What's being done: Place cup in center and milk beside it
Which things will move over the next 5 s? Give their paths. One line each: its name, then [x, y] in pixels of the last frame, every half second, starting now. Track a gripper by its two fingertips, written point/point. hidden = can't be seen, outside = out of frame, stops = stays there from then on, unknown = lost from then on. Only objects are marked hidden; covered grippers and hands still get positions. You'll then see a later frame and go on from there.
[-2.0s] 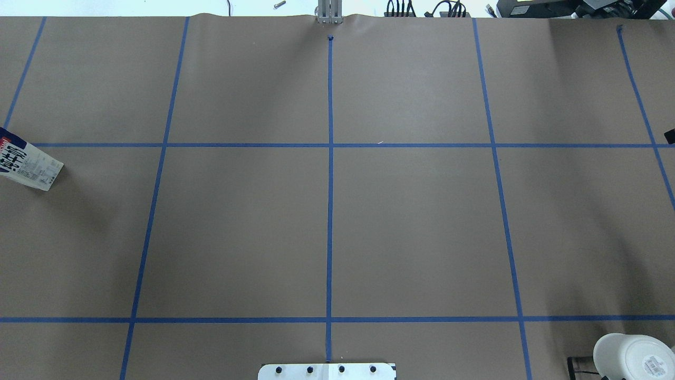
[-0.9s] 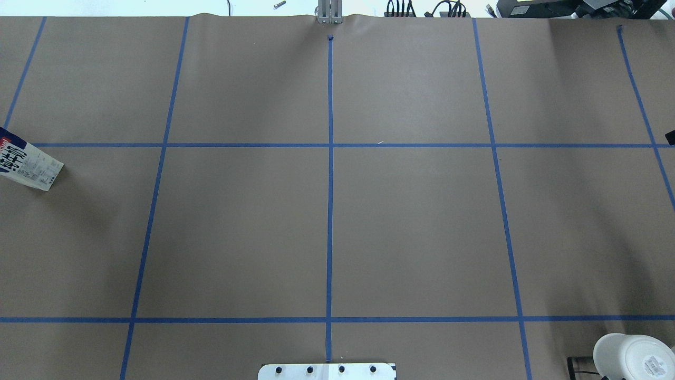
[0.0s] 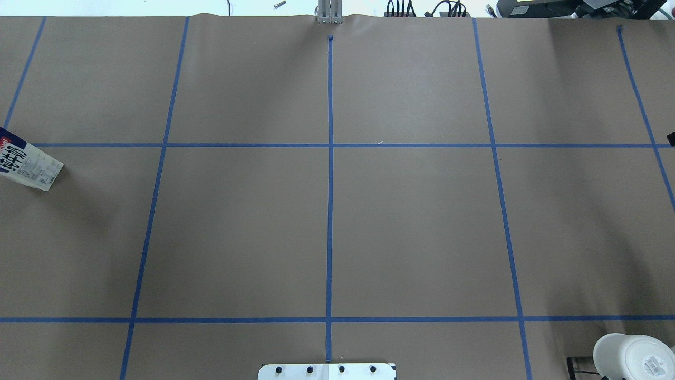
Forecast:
robot's right gripper: [673, 140]/outside [673, 139]/outside [673, 138]/outside outside outside outside outside outside outside outside outside

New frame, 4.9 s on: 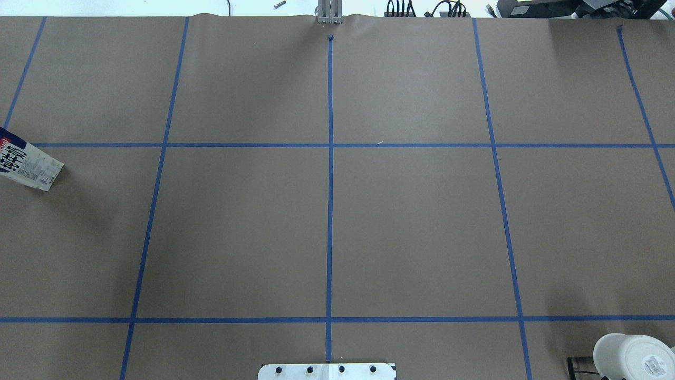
white mug: hidden hidden [673, 151] [524, 136] [406, 125] [364, 128] [340, 130] [331, 131] [324, 132] stops
robot's right gripper: outside outside outside [540, 104]/[542, 103] [419, 112]/[421, 111] [378, 108]/[379, 107] [352, 119]/[353, 119] [343, 122]/[345, 122] [327, 116]/[349, 105] [395, 70]/[435, 57] [575, 95]/[624, 90]

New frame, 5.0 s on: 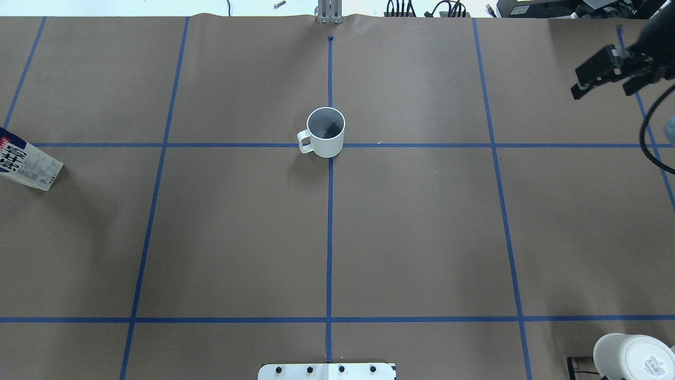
blue and white milk carton: [25, 160] [25, 160] [25, 160] [25, 160] [25, 160] [25, 160] [25, 160] [25, 160] [29, 150] [59, 109] [197, 93]
robot's left gripper: outside outside outside outside outside outside outside/[7, 143] outside/[14, 150] outside/[21, 139] [34, 88]/[60, 90] [196, 79]/[224, 77]
robot's right gripper: [575, 95]/[624, 90] [635, 128]/outside [642, 129]/outside [639, 131]/outside [635, 133]/outside [633, 134]/outside [631, 136]/outside [627, 137]/outside stops

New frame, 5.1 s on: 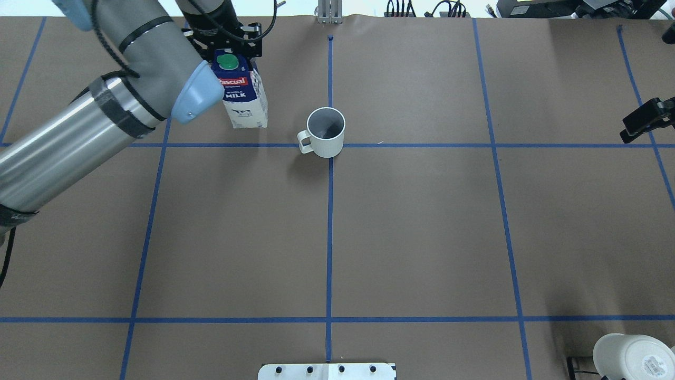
blue and white milk carton: [242, 90] [279, 85] [292, 91] stops
robot's left gripper: [222, 73]/[249, 71] [268, 69]/[292, 66] [273, 75]/[304, 72] [240, 55]/[283, 49] [73, 91]/[121, 92] outside/[8, 124] outside/[2, 129] outside/[8, 127] outside/[3, 135] stops
robot's right gripper: [626, 138]/outside [626, 138]/outside [626, 138]/outside [625, 138]/[674, 128] [628, 136]/outside [654, 137]/outside [674, 152]/outside outside [670, 140]/outside [660, 126]/outside [670, 118]/outside

